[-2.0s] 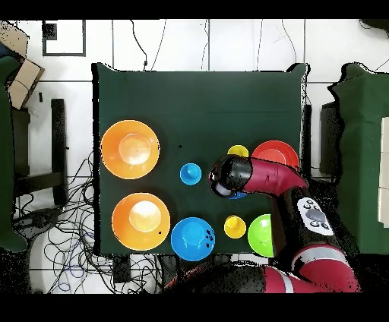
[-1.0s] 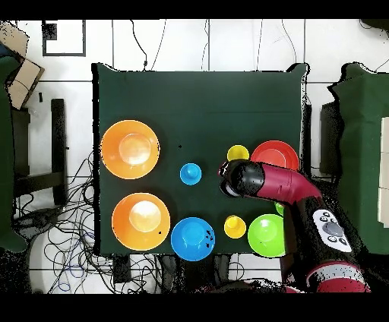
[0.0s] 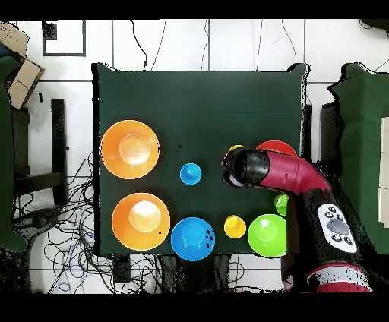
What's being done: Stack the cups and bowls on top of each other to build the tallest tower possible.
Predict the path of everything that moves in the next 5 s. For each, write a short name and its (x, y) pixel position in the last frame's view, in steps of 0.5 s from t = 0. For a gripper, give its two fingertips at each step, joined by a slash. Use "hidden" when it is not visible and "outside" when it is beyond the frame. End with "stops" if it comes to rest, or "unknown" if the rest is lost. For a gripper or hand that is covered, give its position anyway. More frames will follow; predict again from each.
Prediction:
dark blue cup: hidden hidden (246, 155) (244, 147) (237, 142) (228, 142) (217, 142) (217, 142) (228, 143) (233, 141) (229, 137)
gripper: (236, 165)/(236, 165) (238, 156)/(238, 156) (234, 151)/(234, 151) (232, 142)/(232, 142) (224, 136)/(224, 136) (211, 137)/(211, 137) (203, 138)/(203, 138) (204, 138)/(204, 138) (213, 138)/(213, 138) (220, 135)/(220, 135) (214, 130)/(214, 130)

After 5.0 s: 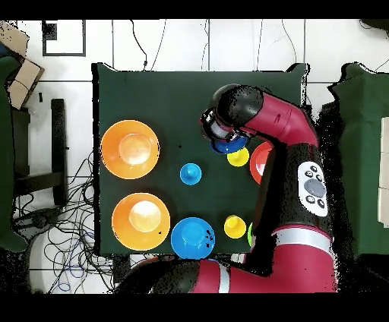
dark blue cup: (229, 137) (223, 135) (223, 135) (225, 135) (224, 137) (219, 138) (216, 138) (216, 139) (216, 137) (211, 135) (203, 136)
gripper: (214, 130)/(214, 130) (208, 128)/(208, 128) (209, 129)/(209, 129) (211, 127)/(211, 127) (211, 130)/(211, 130) (205, 129)/(205, 129) (201, 133)/(201, 133) (201, 134)/(201, 134) (204, 127)/(204, 127) (198, 125)/(198, 125) (190, 126)/(190, 126)

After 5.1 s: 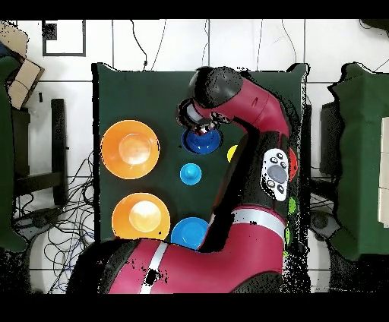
dark blue cup: (202, 137) (201, 137) (199, 135) (199, 135) (201, 135) (198, 137) (195, 138) (193, 140) (192, 142) (189, 144) (185, 143)
gripper: (190, 126)/(190, 126) (189, 127)/(189, 127) (187, 124)/(187, 124) (188, 123)/(188, 123) (189, 123)/(189, 123) (186, 124)/(186, 124) (184, 125)/(184, 125) (184, 125)/(184, 125) (183, 128)/(183, 128) (181, 130)/(181, 130) (178, 128)/(178, 128)

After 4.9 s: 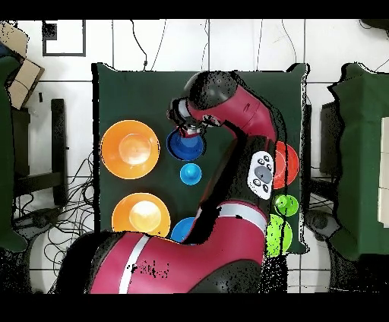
dark blue cup: (185, 144) (185, 140) (184, 139) (184, 142) (182, 149) (182, 156) (181, 159) (181, 159) (184, 157) (187, 155) (188, 156)
gripper: (178, 130)/(178, 130) (177, 125)/(177, 125) (177, 123)/(177, 123) (177, 125)/(177, 125) (175, 133)/(175, 133) (175, 143)/(175, 143) (175, 144)/(175, 144) (175, 144)/(175, 144) (178, 142)/(178, 142) (181, 140)/(181, 140) (182, 140)/(182, 140)

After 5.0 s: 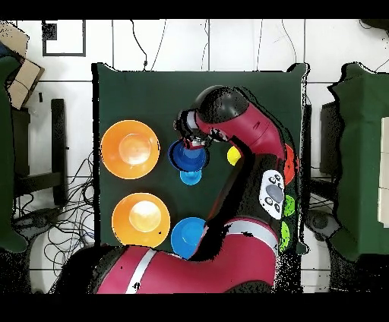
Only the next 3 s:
dark blue cup: (188, 156) (188, 156) (191, 152) (194, 154) (196, 158) (205, 155) (220, 148)
gripper: (182, 140)/(182, 140) (182, 140)/(182, 140) (186, 137)/(186, 137) (189, 138)/(189, 138) (189, 144)/(189, 144) (202, 139)/(202, 139) (216, 133)/(216, 133)

